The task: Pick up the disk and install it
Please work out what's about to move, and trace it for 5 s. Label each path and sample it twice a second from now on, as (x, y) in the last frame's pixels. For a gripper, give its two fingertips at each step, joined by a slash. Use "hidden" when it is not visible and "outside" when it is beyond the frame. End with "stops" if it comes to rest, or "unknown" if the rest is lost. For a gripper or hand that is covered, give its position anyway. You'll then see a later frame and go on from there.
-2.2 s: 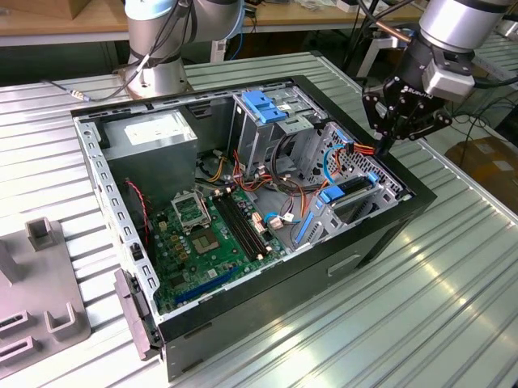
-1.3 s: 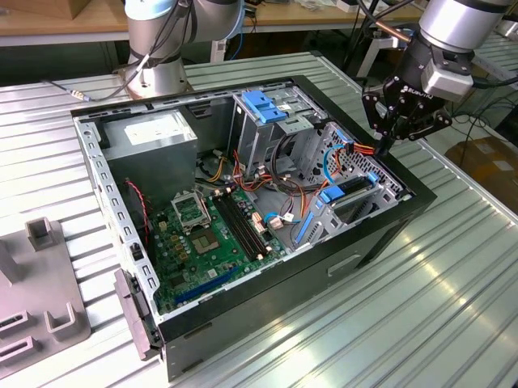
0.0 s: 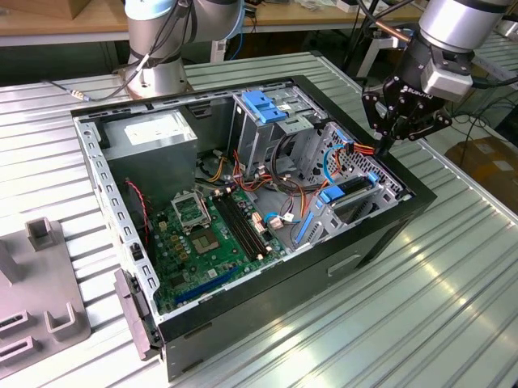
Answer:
multicolored power cable with black connector: (363, 150) (363, 150) (362, 151) (360, 152) (359, 153) (358, 153) (357, 154) (356, 154) (355, 155) stops
gripper: (378, 147)/(382, 148) (378, 147)/(382, 149) (377, 148)/(381, 150) (374, 150)/(378, 151) (373, 151)/(377, 152) (373, 151)/(377, 153) (372, 152)/(376, 154) (369, 154)/(373, 156) (368, 155)/(371, 157) (367, 156)/(371, 158) (364, 158)/(368, 160)

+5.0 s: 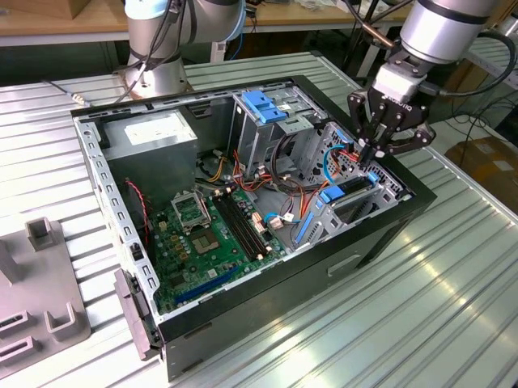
gripper: (364, 158)/(368, 160) (363, 158)/(367, 161) (363, 159)/(366, 162) (363, 160)/(366, 162) (361, 160)/(364, 163) (363, 163)/(366, 166) (363, 163)/(366, 166) (363, 163)/(366, 166) (362, 164)/(366, 166) (362, 165)/(365, 167) (359, 167)/(362, 170)

